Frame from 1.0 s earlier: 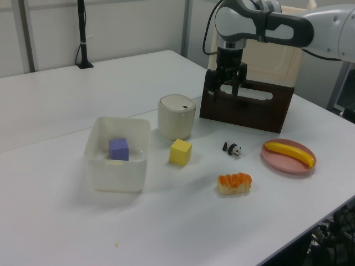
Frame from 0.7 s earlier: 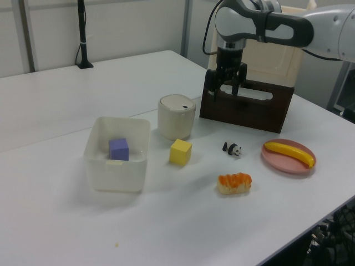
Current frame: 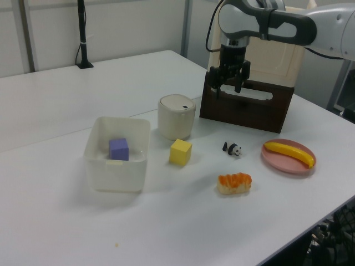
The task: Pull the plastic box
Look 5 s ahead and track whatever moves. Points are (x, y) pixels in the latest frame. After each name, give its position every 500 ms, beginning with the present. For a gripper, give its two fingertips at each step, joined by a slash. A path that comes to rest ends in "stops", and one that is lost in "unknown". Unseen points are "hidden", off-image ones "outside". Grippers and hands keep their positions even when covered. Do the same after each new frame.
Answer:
translucent white plastic box: (118, 155) (118, 155) (118, 155) (118, 155) (118, 155) (118, 155) (118, 155) (124, 155) (135, 155) stops
purple cube: (119, 151) (119, 151) (119, 151) (119, 151) (119, 151) (119, 151) (119, 151) (124, 151) (135, 151) stops
gripper: (237, 92)/(217, 98) (239, 90)/(219, 96) (238, 90)/(217, 95) (203, 92)/(185, 99) (173, 105)/(161, 115) (147, 121)/(137, 134) (138, 135)/(131, 150) (147, 142)/(144, 158) (163, 140)/(162, 155) (167, 122)/(160, 135) (206, 92)/(188, 99)

